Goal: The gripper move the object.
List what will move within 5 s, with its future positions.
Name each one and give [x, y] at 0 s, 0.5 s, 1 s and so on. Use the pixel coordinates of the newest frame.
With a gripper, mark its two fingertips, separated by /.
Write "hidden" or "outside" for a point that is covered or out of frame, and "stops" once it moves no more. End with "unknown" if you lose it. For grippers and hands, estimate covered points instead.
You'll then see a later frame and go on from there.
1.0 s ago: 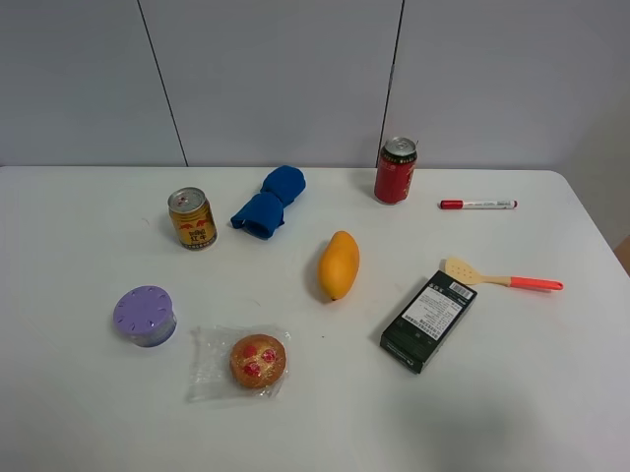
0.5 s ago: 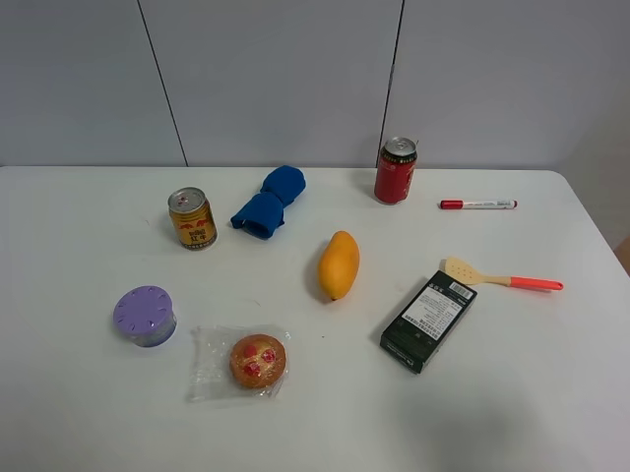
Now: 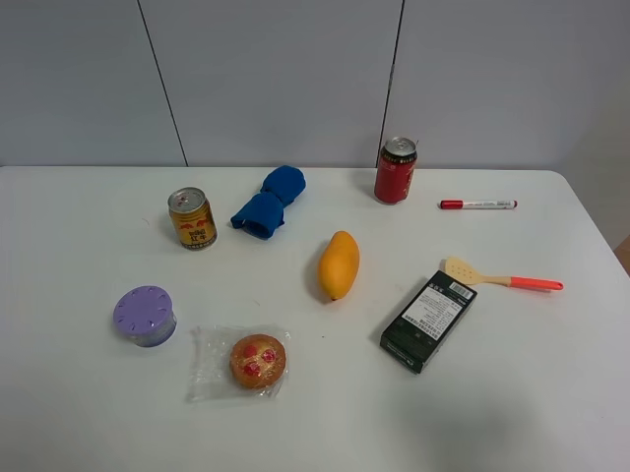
rolled blue cloth: [269, 202] [269, 202] [269, 202] [269, 202] [269, 202] [269, 202] [269, 202] [276, 189] [293, 106] [370, 122] [400, 189]
black robot gripper: outside outside outside [273, 156]/[210, 141] [279, 170]/[217, 154] [288, 191]/[228, 176] [297, 213]/[238, 197] [290, 198]/[267, 186] [311, 119]/[284, 107] [387, 134]/[358, 123] [413, 207]/[387, 194]

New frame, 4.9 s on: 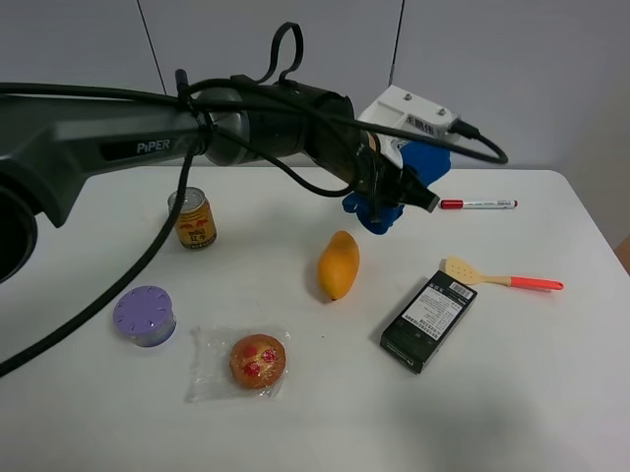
rolled blue cloth: [398, 185] [413, 213] [415, 205] [410, 223] [409, 229] stops
black robot gripper: [411, 202]/[385, 189] [424, 237]/[400, 221] [422, 227]/[401, 211] [426, 243]/[393, 221] [416, 213]/[362, 190] [270, 116]/[201, 87] outside outside outside outside outside

